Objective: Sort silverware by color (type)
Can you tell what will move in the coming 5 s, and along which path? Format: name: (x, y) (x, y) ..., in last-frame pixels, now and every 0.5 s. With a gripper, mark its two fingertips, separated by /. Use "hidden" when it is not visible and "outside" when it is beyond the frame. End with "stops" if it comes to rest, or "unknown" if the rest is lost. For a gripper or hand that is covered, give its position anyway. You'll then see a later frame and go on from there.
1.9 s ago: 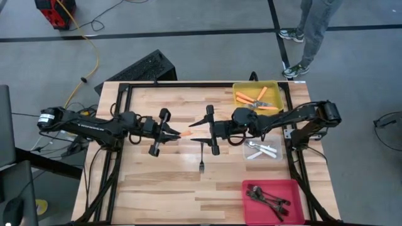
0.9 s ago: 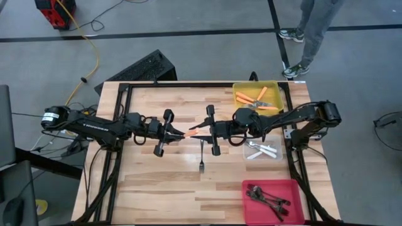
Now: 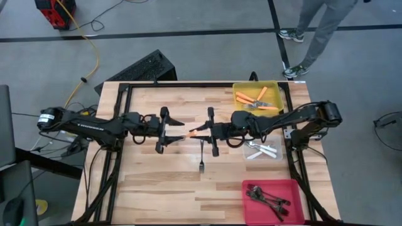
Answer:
orange-handled utensil: (188, 135) hidden hidden hidden hidden hidden (250, 104) stops
black metal fork: (202, 157) (202, 157) (202, 157) (202, 157) (202, 157) (202, 157) (202, 157) (202, 157) (202, 157) (201, 151) (200, 148)
robot's left gripper: (185, 126)/(184, 137) (178, 117)/(179, 130) (178, 118)/(179, 130) (178, 120)/(179, 132) (181, 129)/(181, 141) (198, 141)/(199, 153) (205, 156)/(201, 168) (203, 162)/(199, 172) (206, 165)/(202, 174) (203, 164)/(202, 166) (201, 160)/(201, 160)
robot's right gripper: (190, 136)/(190, 132) (217, 100)/(219, 97) (245, 88)/(248, 85) (248, 93)/(251, 89) (243, 96)/(247, 89) (242, 98)/(248, 91) (238, 105)/(244, 98) (240, 106)/(246, 99) (240, 106)/(246, 99) (240, 107)/(245, 100) (239, 110)/(244, 103)

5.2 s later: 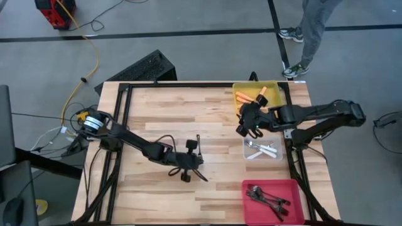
black metal fork: (200, 151) (200, 155) (200, 150) (202, 145) (202, 145) (213, 146) (224, 147) hidden hidden hidden hidden
robot's left gripper: (203, 162)/(203, 162) (201, 159)/(201, 159) (198, 154)/(198, 154) (200, 148)/(200, 148) (200, 147)/(200, 147) (200, 146)/(200, 146) (195, 138)/(194, 149) (191, 139)/(191, 152) stops
robot's right gripper: (237, 113)/(242, 106) (227, 129)/(229, 119) (219, 140)/(220, 129) (206, 149)/(206, 139) (195, 150)/(196, 142) (196, 145)/(196, 144) (213, 141)/(213, 140) (247, 166)/(247, 166) (258, 200)/(258, 200) stops

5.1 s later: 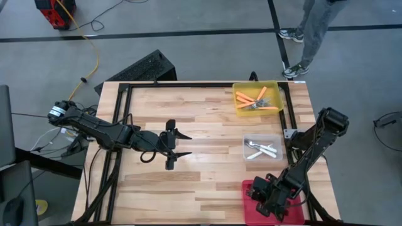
robot's left gripper: (191, 139)/(191, 152) (192, 138)/(192, 151) (180, 129)/(181, 142) (153, 113)/(153, 126) (148, 117)/(147, 129) (148, 120)/(146, 131) (146, 121)/(144, 132) (151, 124)/(150, 134) stops
robot's right gripper: (257, 202)/(258, 199) (252, 199)/(253, 193) (257, 176)/(252, 170) (286, 149)/(279, 142) (267, 140)/(260, 136) (272, 131)/(265, 126) (266, 123)/(262, 118) (251, 122)/(249, 118) (249, 133)/(247, 128) (272, 124)/(268, 119) (268, 124)/(266, 118)

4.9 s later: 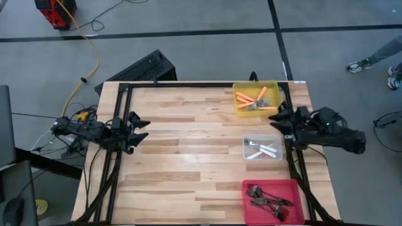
robot's right gripper: (271, 122)/(269, 116) (259, 128)/(258, 123) (254, 132)/(253, 126) (254, 133)/(253, 128) stops

